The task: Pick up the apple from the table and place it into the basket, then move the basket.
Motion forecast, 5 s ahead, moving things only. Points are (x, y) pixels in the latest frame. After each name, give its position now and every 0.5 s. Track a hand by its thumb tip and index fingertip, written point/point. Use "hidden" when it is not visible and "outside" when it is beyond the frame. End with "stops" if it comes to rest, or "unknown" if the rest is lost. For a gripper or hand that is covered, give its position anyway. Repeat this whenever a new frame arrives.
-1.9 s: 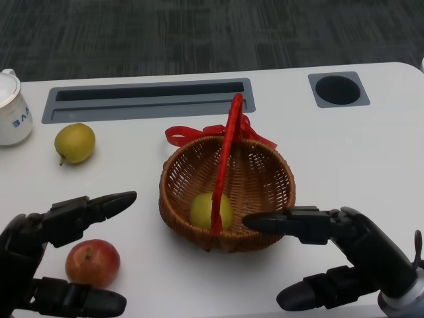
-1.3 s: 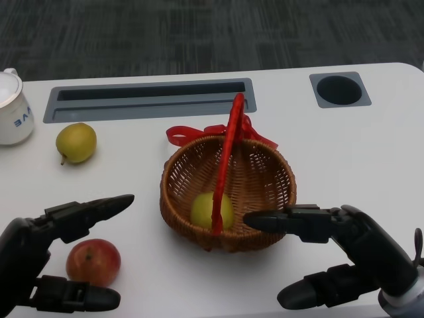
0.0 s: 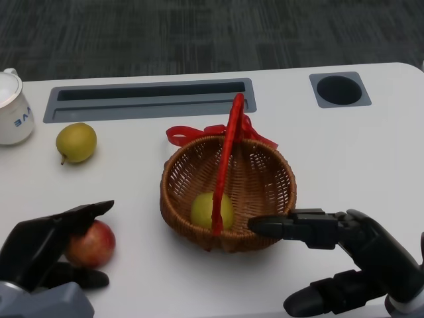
red apple: (89, 244) (92, 233) (101, 227) (114, 195) (145, 179) (178, 163) (187, 164) (197, 173) (212, 174) stops
left robot hand: (107, 280)/(113, 203) (109, 264)/(113, 195) (117, 261)/(125, 190) (130, 230)/(138, 156) (160, 216)/(170, 141) (190, 203)/(206, 127) (198, 203)/(218, 131) (197, 212)/(220, 132) (192, 223)/(207, 111) (186, 231)/(199, 118) (157, 239)/(165, 131)
right robot hand: (286, 307)/(250, 225) (286, 311)/(250, 229) (285, 311)/(249, 229) (285, 310)/(248, 229) (283, 309)/(246, 229) (282, 311)/(245, 230) (282, 313)/(245, 232) (282, 314)/(246, 233) (288, 309)/(251, 228) (304, 291)/(264, 215) (298, 281)/(253, 217)

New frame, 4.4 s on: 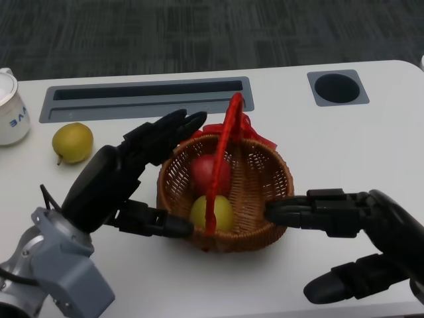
red apple: (211, 174) (212, 174) (212, 174) (213, 174) (229, 170) (253, 172) (244, 173) (266, 143) (300, 114) (324, 111) (344, 110)
wicker basket with red handle: (227, 190) (227, 190) (227, 190) (227, 190) (240, 183) (237, 180) (227, 180) (252, 145) (288, 114) (314, 108) (334, 104)
yellow-green pear: (214, 214) (214, 214) (214, 214) (214, 214) (236, 207) (236, 204) (210, 198) (228, 154) (264, 109) (292, 100) (317, 95)
left robot hand: (192, 229)/(205, 115) (163, 238)/(172, 129) (133, 246)/(138, 142) (103, 254)/(104, 155) (110, 254)/(112, 158) (113, 253)/(115, 158) (115, 251)/(116, 159) (118, 250)/(118, 159) (117, 265)/(115, 171) (102, 292)/(102, 195) (91, 312)/(93, 214)
right robot hand: (305, 293)/(266, 214) (299, 283)/(256, 217) (293, 273)/(245, 219) (287, 262)/(234, 222) (302, 250)/(258, 215) (298, 241)/(257, 212) (293, 221)/(245, 205) (307, 187)/(265, 164) (321, 162)/(289, 126) (334, 155)/(316, 118) (343, 151)/(336, 114)

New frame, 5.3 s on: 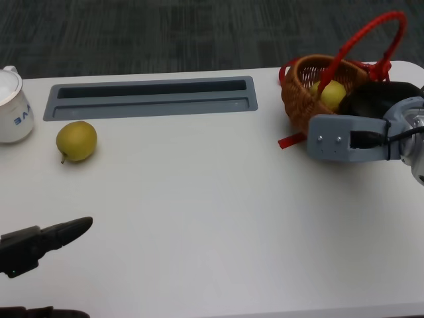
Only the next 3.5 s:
red apple: (351, 111) (339, 121) (337, 130) stops
wicker basket with red handle: (340, 103) (330, 111) stops
yellow-green pear: (329, 97) (306, 108) (302, 115) stops
left robot hand: (88, 317)/(91, 221) (93, 301)/(98, 204) (98, 287)/(104, 194) (102, 274)/(108, 182) (105, 266)/(109, 174) (108, 265)/(114, 173) (111, 264)/(118, 172) (113, 263)/(121, 172)
right robot hand: (346, 151)/(340, 115) (339, 150)/(329, 91) (339, 144)/(342, 74) (363, 144)/(365, 69) (378, 163)/(374, 78) (341, 201)/(330, 116) (305, 239)/(285, 154) (283, 262)/(258, 177)

